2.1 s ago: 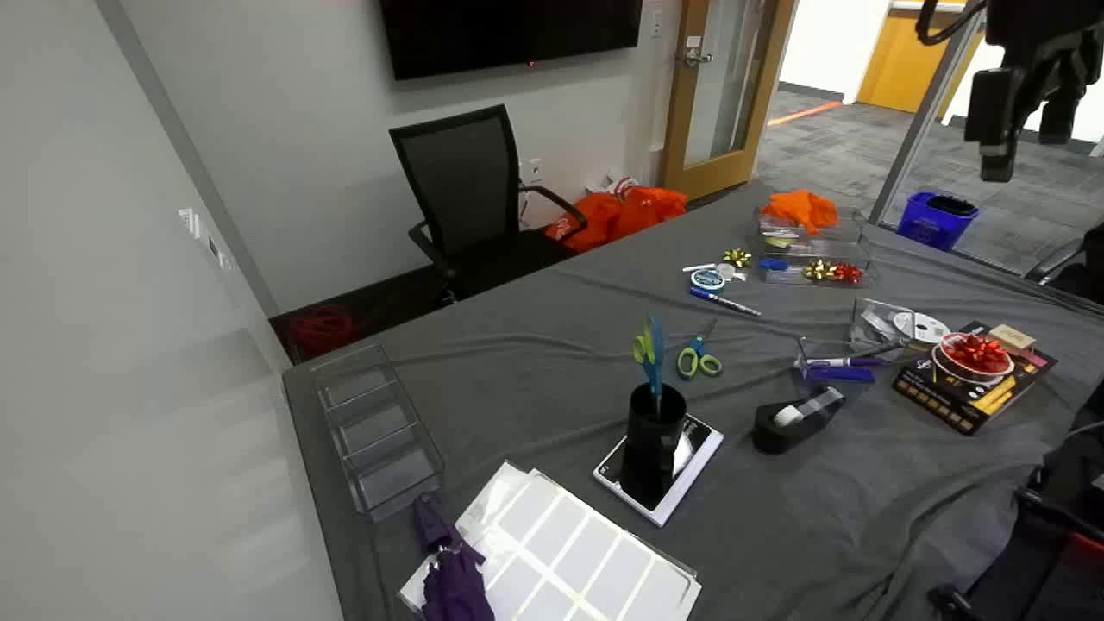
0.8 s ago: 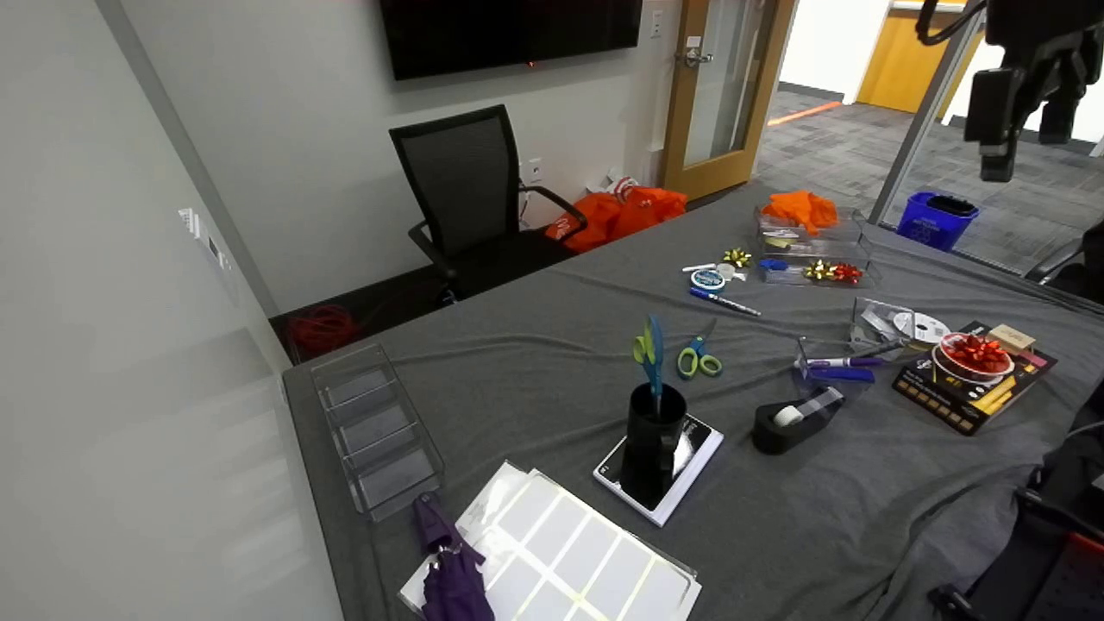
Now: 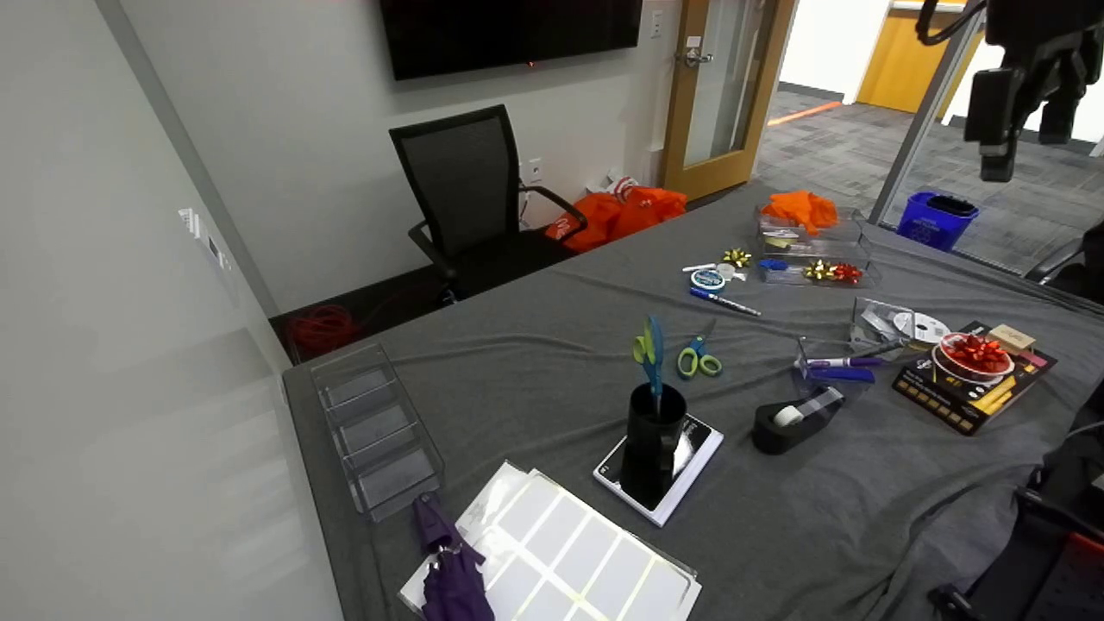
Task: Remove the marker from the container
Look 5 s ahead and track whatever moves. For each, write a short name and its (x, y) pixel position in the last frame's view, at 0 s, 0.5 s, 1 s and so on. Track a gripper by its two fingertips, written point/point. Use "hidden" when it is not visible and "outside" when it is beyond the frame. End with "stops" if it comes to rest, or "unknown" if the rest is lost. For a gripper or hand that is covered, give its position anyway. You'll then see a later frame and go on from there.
gripper: (1048, 140)/(997, 175) (1048, 140)/(997, 175) (1048, 140)/(997, 175) (1048, 140)/(997, 175) (1048, 140)/(997, 175) (1049, 143)/(997, 178) (990, 180)/(950, 199) (934, 232)/(902, 238) (925, 254)/(899, 262) (922, 254)/(896, 264) (901, 292)/(873, 304)

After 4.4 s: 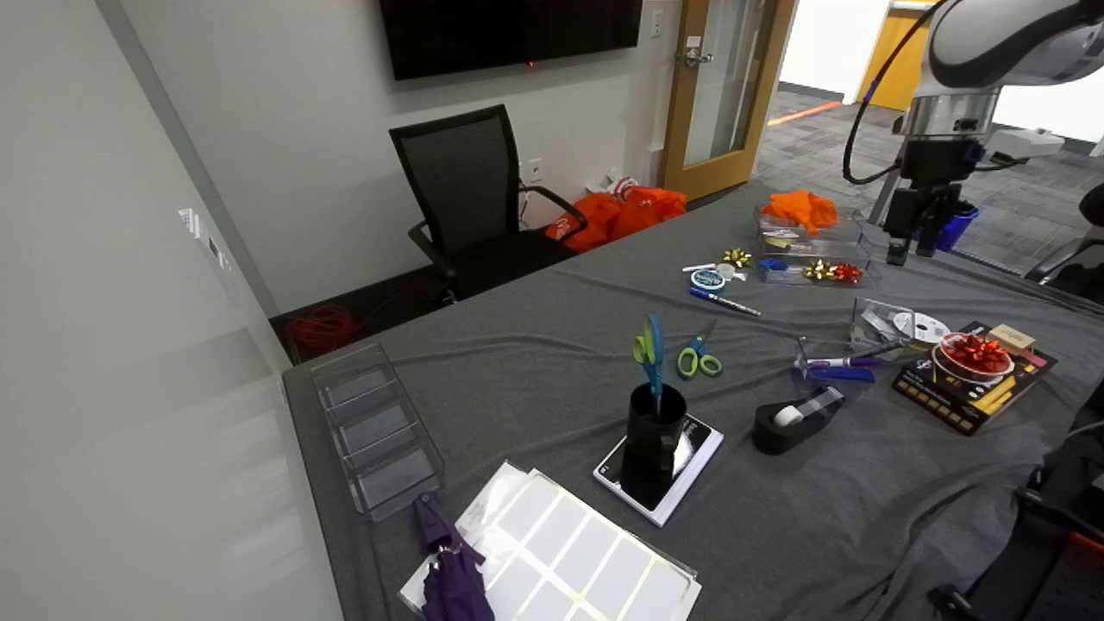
black marker with blue cap: (861, 357) (861, 357) (861, 357) (861, 357) (860, 357) (859, 355) (856, 352) (856, 340) (844, 313) (814, 293) (780, 295)
purple and white marker: (844, 362) (844, 362) (844, 362) (844, 362) (842, 361) (835, 355) (826, 351) (812, 356) stops
gripper: (923, 254)/(898, 263) (904, 284)/(876, 295) (899, 316)/(872, 328) (899, 333)/(872, 345) (896, 349)/(878, 357) (889, 355)/(885, 357) (886, 351)/(881, 353) (893, 338)/(889, 339) (890, 321)/(885, 322) (830, 273)/(824, 272) (772, 276)/(766, 276)

